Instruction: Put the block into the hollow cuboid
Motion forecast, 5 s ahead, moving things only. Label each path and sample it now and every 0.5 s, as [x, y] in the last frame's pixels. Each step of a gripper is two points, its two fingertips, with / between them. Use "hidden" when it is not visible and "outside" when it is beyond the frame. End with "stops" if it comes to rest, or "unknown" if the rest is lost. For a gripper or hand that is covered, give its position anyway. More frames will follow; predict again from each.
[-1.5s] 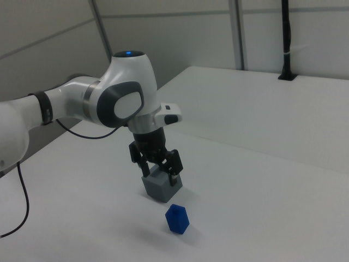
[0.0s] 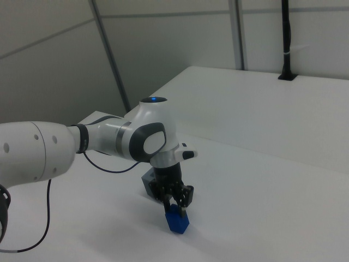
blue block: [177, 219] [170, 197] [164, 175] [157, 153] [157, 161] [157, 169] stops
gripper: [183, 215]/[170, 212] [185, 184]/[172, 180] [178, 157]/[166, 151] [161, 153]/[151, 147] [160, 161]/[150, 155] [160, 167]/[150, 161] [163, 169]/[150, 162] [170, 162]/[150, 153] [195, 164]/[170, 157] [225, 180]/[198, 170] [235, 186]/[207, 175]

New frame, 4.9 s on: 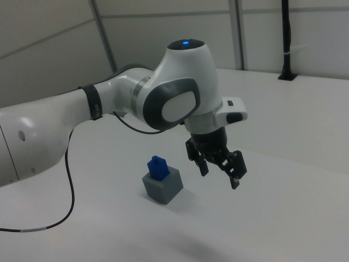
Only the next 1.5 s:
gripper: [235, 186]/[207, 175] [234, 186]/[206, 174] [225, 190]/[197, 178] [217, 183]/[189, 173]

